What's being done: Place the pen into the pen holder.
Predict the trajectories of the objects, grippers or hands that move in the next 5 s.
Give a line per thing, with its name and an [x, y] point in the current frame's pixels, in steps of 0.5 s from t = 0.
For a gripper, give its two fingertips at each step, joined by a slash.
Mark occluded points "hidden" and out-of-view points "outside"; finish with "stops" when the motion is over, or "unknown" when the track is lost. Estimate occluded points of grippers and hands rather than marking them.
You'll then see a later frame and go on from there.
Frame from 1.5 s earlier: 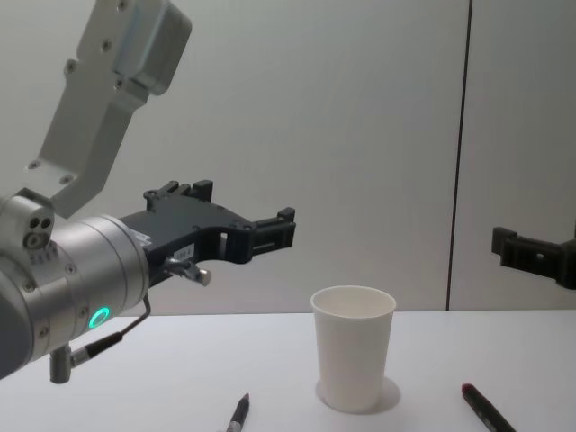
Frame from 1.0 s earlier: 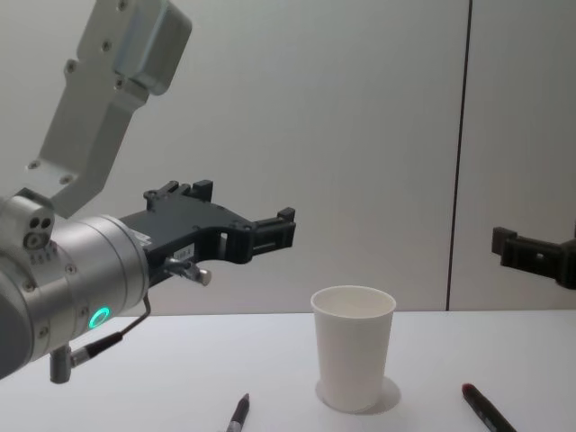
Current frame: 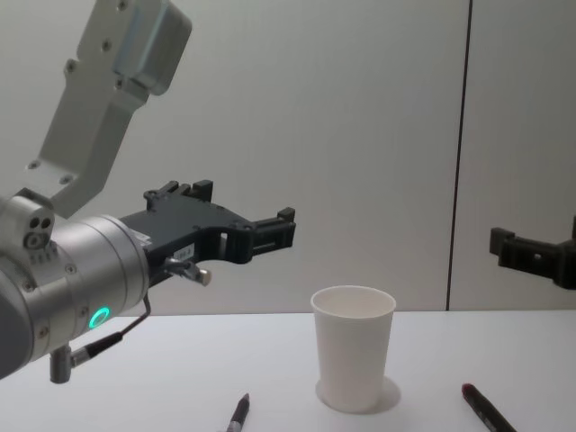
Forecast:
black marker with red ends: [495, 419] [495, 419] [495, 419] [495, 419] [495, 419] [495, 419] [494, 419] [489, 399] [479, 350] [469, 300] [447, 248]
right gripper: [497, 239]/[574, 226] [488, 278]/[568, 270] [479, 318]/[559, 313] [465, 356]/[543, 354] [447, 384]/[523, 382] [450, 402]/[518, 399] [466, 411]/[506, 408] [474, 394]/[494, 391] [463, 340]/[483, 337] [452, 287]/[473, 282] [431, 233]/[452, 227]

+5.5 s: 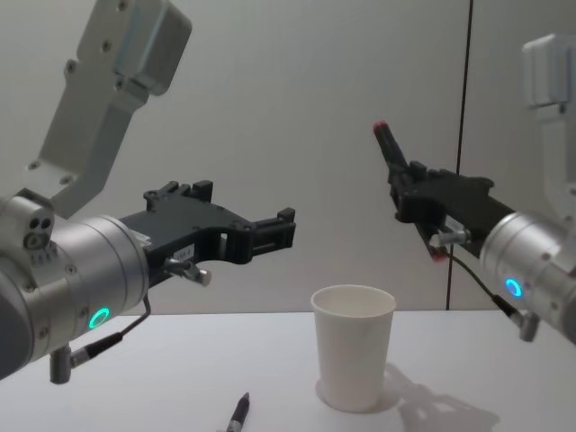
black marker with red ends: [409, 192] [379, 201] [356, 223] [345, 276] [349, 331] stops
right gripper: [395, 177]/[416, 170] [365, 188]/[385, 181] [343, 210]/[362, 203] [328, 223]/[355, 215] [316, 222]/[362, 209] [317, 196]/[374, 184] [326, 173]/[390, 163] [364, 163]/[435, 154] [421, 170]/[493, 163] [464, 184]/[527, 177] [506, 199]/[562, 191]

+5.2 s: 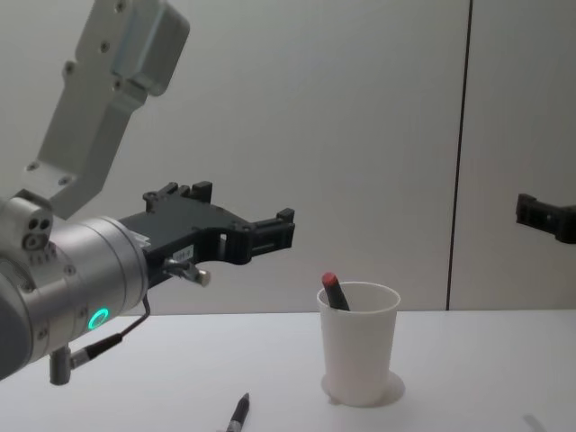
left gripper: [204, 190]/[287, 218] [195, 219]/[277, 240] [182, 272]/[262, 285] [176, 326]/[253, 336] [173, 362]/[250, 373] [172, 393]/[249, 404] [174, 414]/[249, 423] [180, 428]/[249, 430] [192, 430]/[245, 430] [204, 430]/[231, 430] [211, 430]/[227, 430]

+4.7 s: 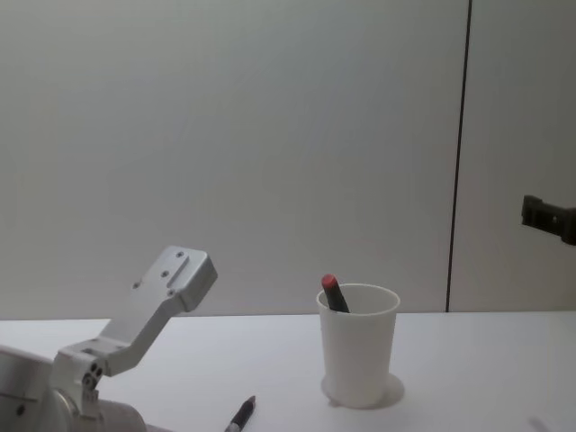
black and silver ballpoint pen: [231, 430] [237, 430] [235, 428] [208, 359] [201, 288] [216, 218] [252, 157] [287, 120] [304, 103] [310, 97] [311, 95]
left gripper: [208, 430]/[226, 430] [212, 430]/[228, 430] [212, 430]/[228, 430] [192, 365]/[210, 374] [185, 295]/[203, 303] [198, 227]/[216, 235] [228, 169]/[248, 177] [261, 137]/[280, 146] [276, 123]/[296, 134] [281, 119]/[301, 130] [282, 118]/[301, 129]
right gripper: [528, 207]/[574, 200] [528, 207]/[574, 200] [528, 207]/[574, 200] [528, 207]/[574, 200] [528, 207]/[574, 200] [528, 207]/[574, 200] [528, 207]/[574, 200] [528, 207]/[574, 200] [523, 202]/[574, 196] [503, 186]/[574, 185] [474, 158]/[544, 159]

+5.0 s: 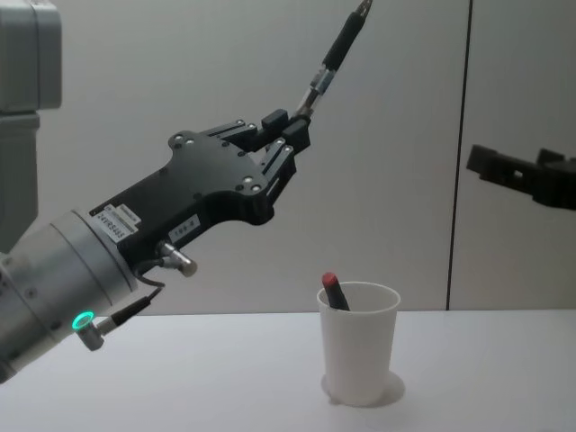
black and silver ballpoint pen: [311, 95] [311, 95] [311, 95] [311, 95] [312, 95] [316, 93] [319, 89] [324, 75] [340, 72] [377, 89] [384, 127]
left gripper: [282, 118]/[301, 129] [282, 118]/[301, 129] [282, 118]/[301, 129] [282, 118]/[301, 129] [282, 118]/[302, 129] [281, 117]/[306, 130] [277, 115]/[312, 133] [263, 108]/[329, 143] [258, 106]/[333, 147] stops
right gripper: [474, 158]/[544, 159] [442, 111]/[502, 119] [403, 64]/[454, 80] [369, 42]/[416, 61] [343, 36]/[377, 54] [331, 36]/[357, 48] [322, 33]/[341, 41] [327, 18]/[347, 28] [343, 18]/[363, 28] [377, 41]/[397, 48] [381, 85]/[401, 89]

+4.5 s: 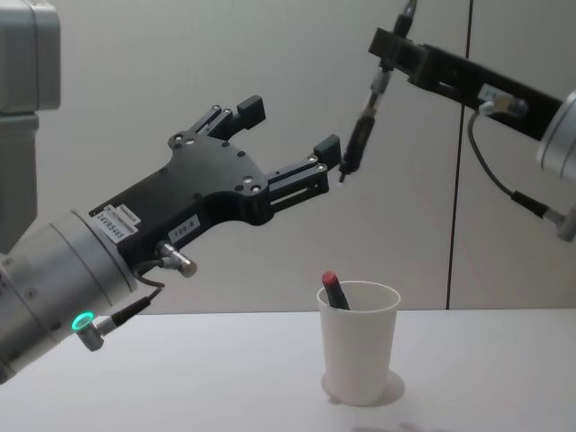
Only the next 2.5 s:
black and silver ballpoint pen: [377, 89] [384, 127] [390, 165] [393, 207] [381, 265] [369, 323]
right gripper: [377, 41]/[397, 48] [381, 85]/[401, 89] [385, 129]/[405, 130] [383, 167]/[407, 165] [360, 182]/[404, 176] [337, 197]/[401, 186]

